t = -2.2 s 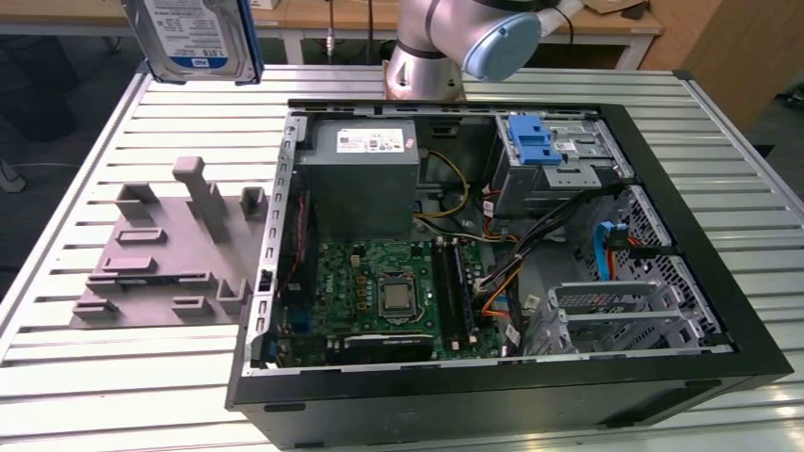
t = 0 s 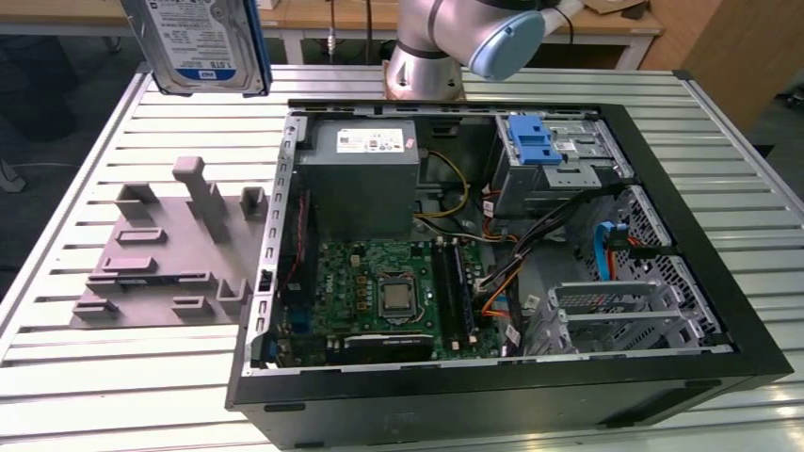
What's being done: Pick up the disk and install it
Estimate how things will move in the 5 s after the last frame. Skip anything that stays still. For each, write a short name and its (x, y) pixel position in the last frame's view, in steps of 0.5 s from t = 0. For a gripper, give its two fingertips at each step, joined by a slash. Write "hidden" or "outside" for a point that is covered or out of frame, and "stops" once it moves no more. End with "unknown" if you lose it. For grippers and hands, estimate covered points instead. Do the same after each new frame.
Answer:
hard disk in blue caddy: (197, 15) (199, 15) (201, 15) (202, 15) (205, 15) (208, 15) (212, 15) (216, 15) (219, 15) (225, 15) (230, 15)

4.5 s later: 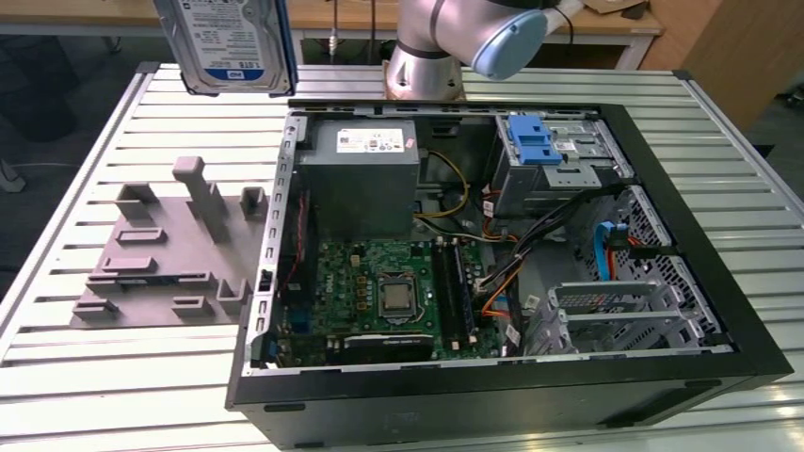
hard disk in blue caddy: (225, 15) (230, 15) (236, 15) (241, 15) (245, 15) (249, 15) (251, 15) (253, 15) (255, 15) (265, 15) (275, 15)

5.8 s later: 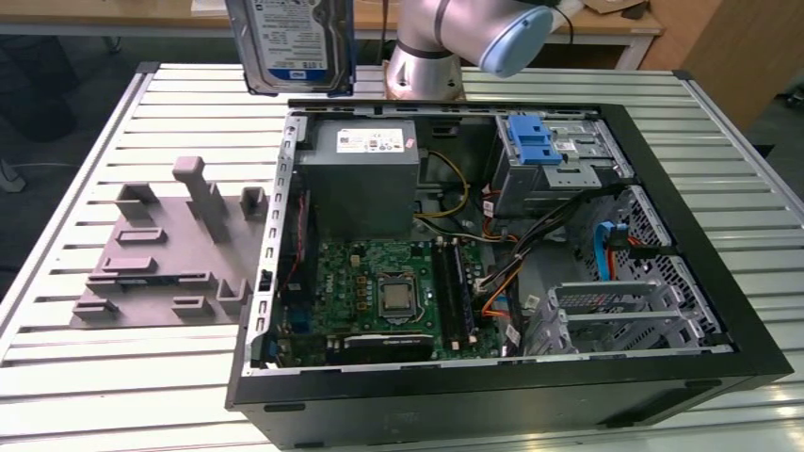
hard disk in blue caddy: (291, 15) (302, 15) (306, 16) (306, 18) (305, 21) (305, 23) (307, 23) (309, 23) (312, 23) (314, 23) (321, 23)
gripper: outside outside outside outside outside outside/(260, 1) outside/(262, 2) outside/(263, 2) outside/(263, 2) outside/(266, 2) outside/(275, 2)

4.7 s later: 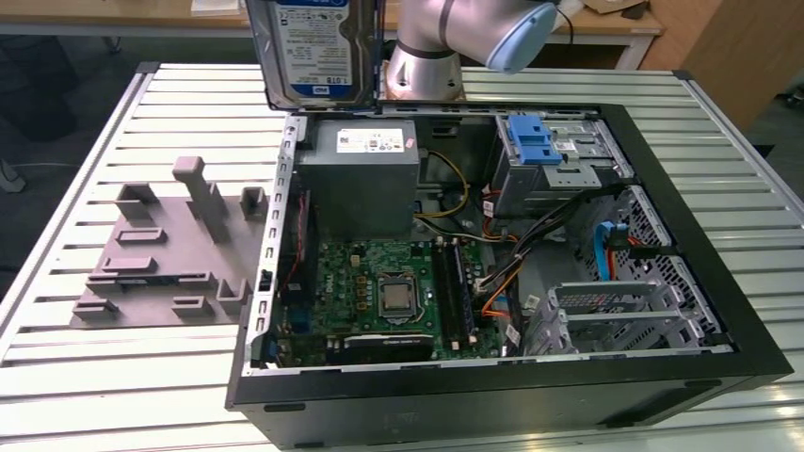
hard disk in blue caddy: (315, 23) (325, 23) (335, 23) (347, 23) (349, 23) (349, 23) (349, 24) (349, 28) (350, 32) (350, 36) (357, 41)
gripper: outside/(269, 2) outside/(279, 2) outside/(293, 2) outside/(306, 2) outside/(307, 2) outside/(307, 2) outside/(308, 3) outside/(307, 7) outside/(306, 11) outside/(306, 15) outside/(318, 16)

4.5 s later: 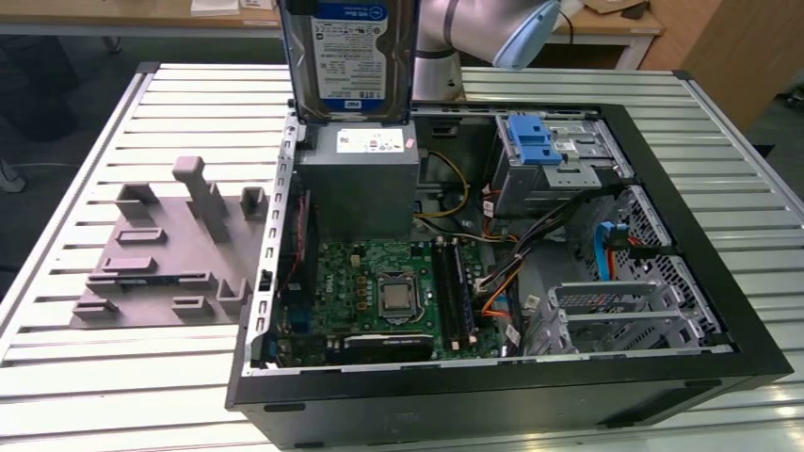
hard disk in blue caddy: (350, 36) (357, 41) (364, 45) (372, 46) (381, 46) (389, 46) (395, 49) (395, 54) (398, 58) (404, 59) (410, 61)
gripper: outside/(306, 15) outside/(318, 16) (326, 6)/(324, 23) (327, 8)/(324, 25) (335, 8)/(333, 25) (347, 8)/(346, 25) (351, 9)/(350, 26) (352, 15)/(351, 32) (352, 17)/(351, 35) (369, 18)/(369, 36) (373, 19)/(373, 37)

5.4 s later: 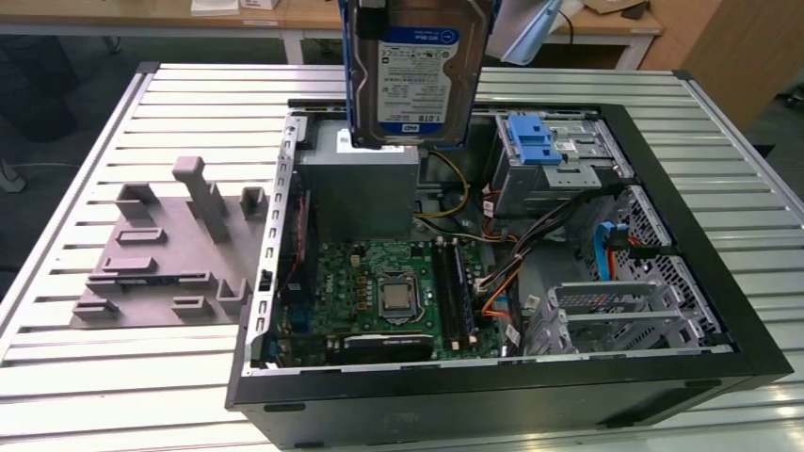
hard disk in blue caddy: (415, 62) (415, 62) (415, 63) (415, 63) (415, 64) (415, 67) (416, 70) (417, 75) (418, 80) (420, 85) (422, 95)
gripper: (373, 20)/(373, 38) (373, 21)/(373, 40) (373, 22)/(373, 40) (373, 22)/(373, 40) (373, 22)/(373, 41) (373, 24)/(373, 42) (374, 28)/(374, 47) (374, 33)/(374, 53) (374, 38)/(375, 58) (375, 44)/(375, 64) (375, 52)/(376, 73)

